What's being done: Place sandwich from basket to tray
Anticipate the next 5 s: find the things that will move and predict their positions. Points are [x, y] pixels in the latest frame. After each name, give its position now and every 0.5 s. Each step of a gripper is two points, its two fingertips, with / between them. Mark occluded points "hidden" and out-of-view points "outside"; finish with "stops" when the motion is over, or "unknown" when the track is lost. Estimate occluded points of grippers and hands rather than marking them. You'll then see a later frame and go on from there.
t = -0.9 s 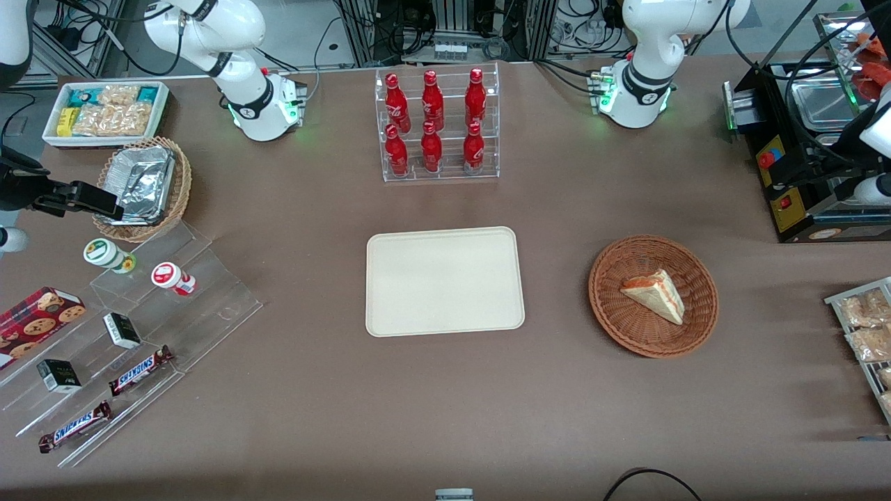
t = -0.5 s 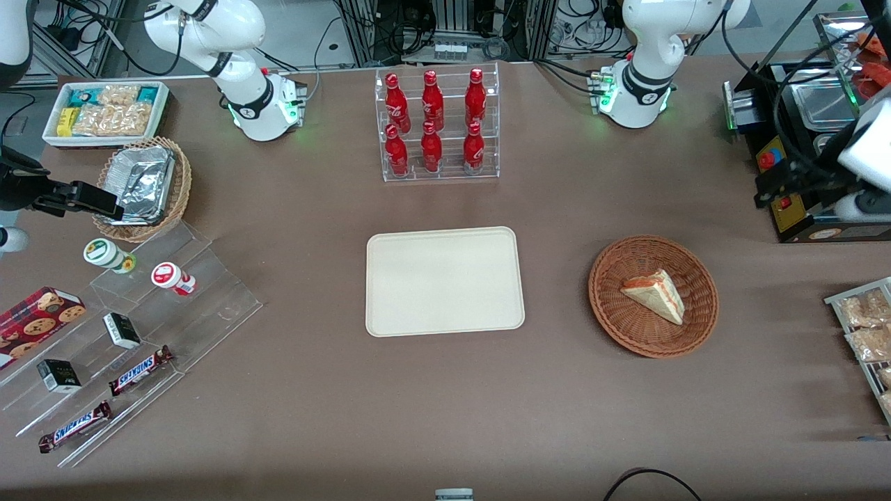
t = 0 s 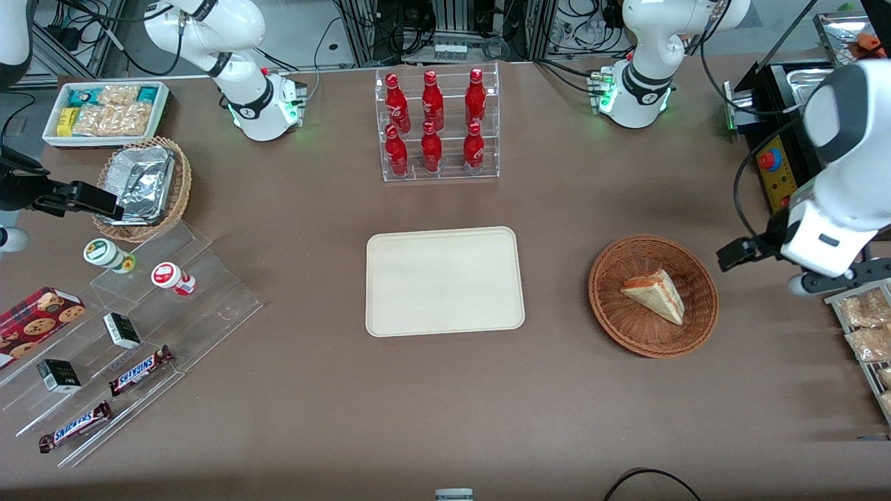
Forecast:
triangular sandwich: [657, 294] [657, 294] [657, 294] [657, 294] [657, 294] [659, 295] [645, 296] [606, 294] [522, 288] [462, 285] [447, 283]
gripper: [723, 267]/[772, 255] [690, 288]/[726, 266] [666, 292]/[691, 268] [656, 292]/[681, 267] [648, 298]/[672, 274] [653, 294]/[664, 284] [670, 282]/[676, 278] [600, 273]/[606, 271] [501, 262]/[508, 261] [456, 269]/[463, 269] [443, 270]/[448, 270]

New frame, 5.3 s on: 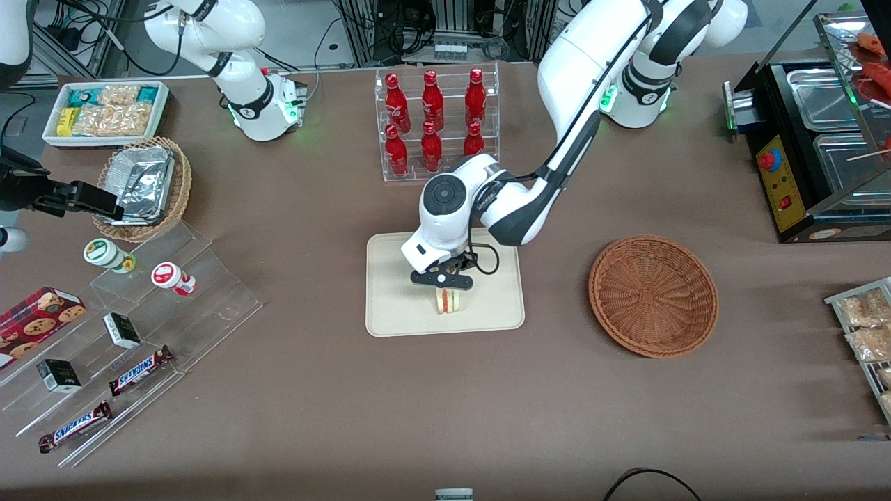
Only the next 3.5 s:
gripper: [444, 270]/[450, 271] [437, 267]/[455, 269] [424, 267]/[463, 271] [462, 275]/[507, 271] [561, 267]/[611, 255] [631, 259]/[683, 246] [713, 243]/[768, 234] [726, 207]/[781, 203]

